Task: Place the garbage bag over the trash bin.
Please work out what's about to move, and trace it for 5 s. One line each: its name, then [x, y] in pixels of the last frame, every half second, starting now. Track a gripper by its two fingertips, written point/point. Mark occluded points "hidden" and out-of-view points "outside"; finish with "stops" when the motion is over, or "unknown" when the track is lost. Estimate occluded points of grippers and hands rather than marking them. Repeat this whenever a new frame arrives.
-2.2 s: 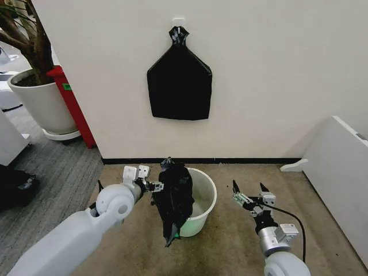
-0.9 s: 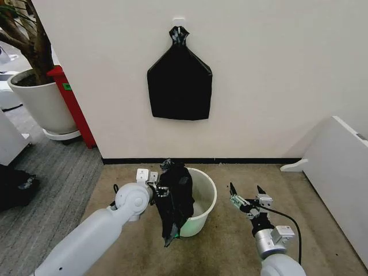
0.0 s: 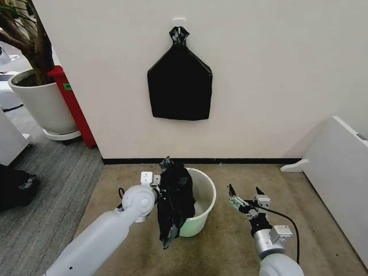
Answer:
black plastic garbage bag: [175, 199] [172, 190] [170, 182] [168, 165] [170, 162] [169, 159] [169, 160] [167, 160] [164, 159] [162, 159] [160, 159]
white round trash bin: [189, 201] [188, 191] [186, 181] [183, 168] [182, 164] [181, 163] [181, 162] [179, 162] stops
robot's left gripper: [160, 194]/[167, 195] [162, 193]/[162, 193] [158, 170]/[159, 170] [158, 155]/[158, 155] [158, 150]/[158, 150] [159, 148]/[160, 149] [159, 147]/[159, 147] [156, 147]/[156, 147] [152, 149]/[153, 149] stops
robot's right gripper: [254, 186]/[232, 184] [256, 184]/[234, 181] [247, 164]/[226, 158] [194, 141]/[173, 137] [190, 143]/[173, 138] [179, 141]/[174, 139] [178, 139]/[178, 139] [195, 144]/[195, 144] [198, 139]/[198, 139] [182, 121]/[176, 124] [173, 126]/[156, 138]

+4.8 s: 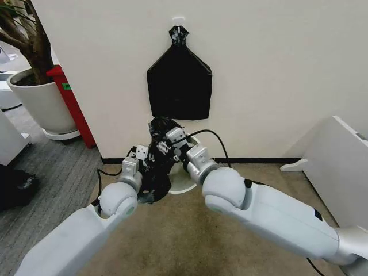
white round trash bin: [177, 163] [177, 163] [177, 163] [176, 163] [174, 163] [173, 165] [171, 166] [172, 166] [173, 166] [174, 169] [174, 171]
robot's left gripper: [151, 147]/[151, 147] [152, 147]/[152, 147] [153, 147]/[153, 147] [152, 145]/[152, 145] [148, 143]/[148, 143] [147, 146]/[147, 146] [146, 148]/[146, 148] [147, 147]/[147, 147] [147, 147]/[147, 147] [148, 152]/[148, 152] [147, 154]/[147, 154]
robot's right gripper: [169, 126]/[156, 135] [172, 130]/[160, 139] [172, 128]/[171, 129] [190, 114]/[189, 114] [204, 132]/[203, 132] [203, 129]/[202, 129] [202, 133]/[192, 128] [202, 137]/[183, 129] [218, 142]/[199, 135] [229, 147]/[210, 143] [222, 143]/[205, 130]

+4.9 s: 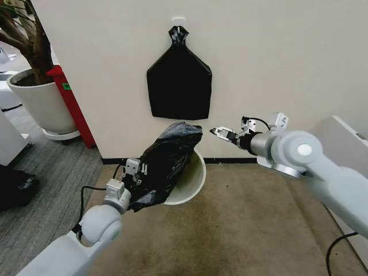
black plastic garbage bag: [164, 163] [167, 164] [170, 165] [173, 163] [176, 161] [177, 159] [174, 157] [175, 153] [178, 149] [178, 149] [178, 154]
white round trash bin: [174, 171] [175, 172] [176, 172] [176, 170] [177, 168] [176, 165] [175, 162] [175, 158] [177, 155] [178, 153] [180, 154]
robot's left gripper: [147, 154]/[147, 154] [148, 154]/[148, 154] [149, 153]/[150, 153] [150, 153]/[151, 153] [147, 156]/[147, 156] [148, 154]/[149, 154] [146, 153]/[146, 153] [144, 136]/[144, 136] [147, 135]/[147, 136] [147, 136]/[147, 136] [149, 140]/[149, 140]
robot's right gripper: [228, 140]/[211, 130] [210, 149]/[193, 137] [233, 159]/[213, 152] [230, 157]/[213, 152] [237, 148]/[219, 142] [232, 152]/[215, 145] [231, 145]/[214, 135] [215, 175]/[197, 159] [201, 183]/[184, 166] [205, 199]/[187, 184] [210, 205]/[191, 191]

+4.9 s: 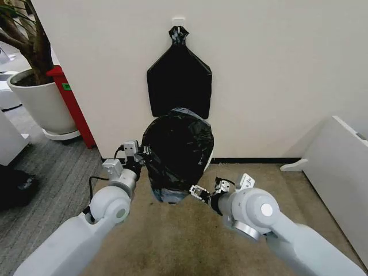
black plastic garbage bag: [178, 154] [181, 156] [184, 159] [187, 161] [184, 158] [187, 159] [188, 159] [185, 160] [183, 161] [189, 165] [192, 164]
white round trash bin: [179, 154] [183, 157] [186, 160] [190, 164] [189, 162] [192, 163] [193, 163] [189, 162] [187, 162] [192, 163] [195, 163]
robot's left gripper: [149, 139]/[149, 139] [148, 149]/[148, 149] [152, 159]/[152, 159] [160, 165]/[160, 165] [159, 166]/[160, 166] [165, 169]/[165, 169] [163, 167]/[163, 167] [159, 160]/[159, 160] [161, 153]/[161, 153] [165, 148]/[165, 149] [167, 146]/[167, 146]
robot's right gripper: [209, 204]/[190, 190] [224, 203]/[204, 193] [227, 202]/[207, 194] [222, 209]/[202, 201] [223, 212]/[202, 205] [223, 195]/[205, 185] [236, 207]/[218, 197] [225, 202]/[206, 192] [259, 150]/[241, 140] [241, 130]/[226, 121] [234, 140]/[220, 132]

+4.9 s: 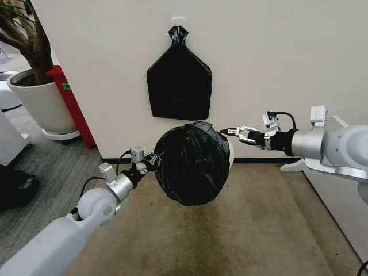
black plastic garbage bag: [191, 163] [195, 166] [198, 169] [201, 172] [199, 170] [187, 177] [182, 177] [182, 175] [183, 173] stops
white round trash bin: [195, 162] [198, 165] [200, 168] [203, 171] [201, 169] [188, 178] [183, 178] [183, 176] [183, 174] stops
robot's left gripper: [167, 146]/[167, 146] [168, 147]/[169, 147] [171, 150]/[172, 150] [172, 154]/[173, 154] [170, 156]/[170, 156] [160, 168]/[160, 168] [156, 168]/[156, 168] [157, 168]/[157, 167] [155, 163]/[156, 163] stops
robot's right gripper: [237, 139]/[222, 131] [236, 142]/[220, 135] [243, 142]/[227, 136] [245, 139]/[229, 133] [248, 141]/[234, 132] [237, 123]/[219, 118] [184, 155]/[171, 158] [181, 159]/[181, 159] [191, 171]/[191, 171] [176, 161]/[176, 161] [185, 166]/[185, 166]

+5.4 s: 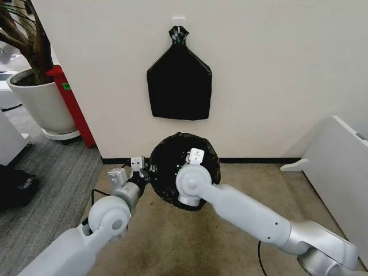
robot's right gripper: [184, 169]/[184, 169] [192, 170]/[192, 170] [191, 169]/[190, 169] [199, 173]/[199, 173] [184, 175]/[184, 175] [181, 174]/[181, 174] [189, 174]/[189, 174] [176, 167]/[176, 167] [183, 168]/[183, 167] [191, 169]/[190, 169] [186, 171]/[186, 171]

